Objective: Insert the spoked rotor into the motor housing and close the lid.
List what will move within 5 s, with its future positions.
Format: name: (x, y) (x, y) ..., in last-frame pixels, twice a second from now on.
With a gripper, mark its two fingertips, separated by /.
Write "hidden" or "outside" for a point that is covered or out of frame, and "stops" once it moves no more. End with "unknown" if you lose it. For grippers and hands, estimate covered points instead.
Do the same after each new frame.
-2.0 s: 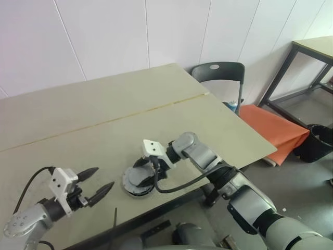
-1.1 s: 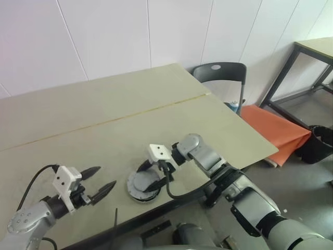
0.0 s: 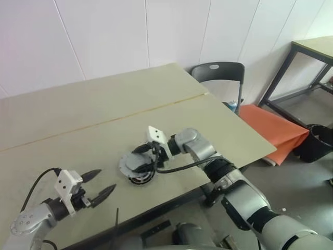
gray round lid: (135, 164) (145, 172) (144, 172) (146, 171) stops
left gripper: (101, 170)/(116, 184) (102, 169)/(118, 184) (103, 169)/(118, 184) (103, 169)/(118, 184) (103, 169)/(118, 184) (103, 169)/(118, 183) (104, 168)/(119, 183) (105, 168)/(119, 182) (106, 168)/(120, 183) (105, 167)/(120, 181) (120, 154)/(132, 167)
right gripper: (132, 152)/(133, 171) (139, 160)/(143, 180) (138, 160)/(143, 180) (141, 159)/(145, 178) stops

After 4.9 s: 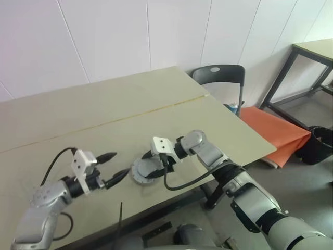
gray round lid: (147, 170) (147, 169) (146, 169) (146, 169) (147, 169) (146, 169) (145, 171) (142, 172) (135, 174) (132, 176) (131, 175)
round motor housing: (147, 173) (147, 172) (146, 172) (146, 172) (147, 172) (146, 173) (145, 174) (142, 175) (136, 177) (132, 179) (131, 179)
left gripper: (117, 153)/(131, 168) (136, 156)/(139, 163) (148, 161)/(148, 163) (147, 164)/(148, 166) (147, 167)/(147, 169) (145, 169)/(146, 170) (144, 170)/(145, 171) (143, 170)/(143, 172) (140, 168)/(140, 170) (134, 165)/(134, 167) (133, 163)/(133, 165)
right gripper: (142, 158)/(145, 178) (141, 158)/(145, 177) (141, 158)/(145, 177) (146, 157)/(148, 175) (150, 155)/(152, 174) (162, 154)/(160, 169) (160, 163)/(158, 169) (147, 170)/(151, 172) (140, 170)/(148, 175) (140, 176)/(144, 178) (141, 174)/(143, 176)

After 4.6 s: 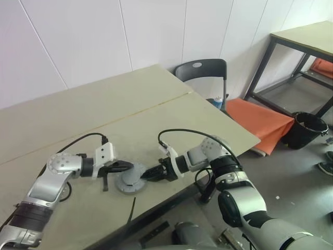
gray round lid: (131, 176) (131, 175) (131, 174) (129, 174) (126, 174) (124, 160) (124, 143) (123, 137) (121, 137) stops
round motor housing: (132, 180) (131, 179) (131, 178) (130, 178) (128, 178) (125, 164) (125, 147) (123, 141) (122, 142) stops
left gripper: (133, 165)/(133, 167) (133, 162)/(133, 164) (132, 160)/(132, 161) (130, 156)/(130, 158) (116, 147)/(116, 148) (99, 165)/(99, 166) (100, 156)/(101, 158) (105, 142)/(105, 156) (111, 143)/(112, 157) (122, 134)/(121, 153) (122, 130)/(120, 145)
right gripper: (140, 177)/(143, 178) (141, 173)/(143, 176) (141, 170)/(143, 173) (139, 167)/(142, 169) (137, 167)/(139, 169) (135, 155)/(137, 157) (136, 141)/(138, 143) (135, 135)/(137, 137) (133, 135)/(135, 137) stops

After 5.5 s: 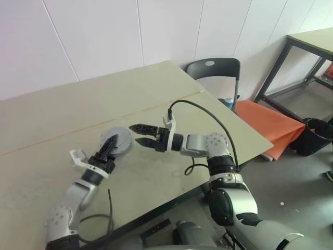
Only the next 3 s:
gray round lid: (116, 141) (65, 145) (35, 152) (32, 157) (35, 162) (39, 160) (41, 158)
round motor housing: (117, 144) (66, 148) (36, 155) (33, 161) (36, 166) (40, 163) (42, 162)
left gripper: (117, 134)/(116, 149) (66, 138)/(67, 151) (37, 146)/(40, 159) (36, 152)/(40, 165) (43, 156)/(50, 165) (50, 133)/(76, 120) (41, 127)/(65, 115)
right gripper: (129, 127)/(135, 140) (119, 139)/(122, 143) (115, 145)/(117, 146) (118, 145)/(119, 146) (120, 144)/(122, 145) (127, 132)/(127, 134) (143, 123)/(129, 132)

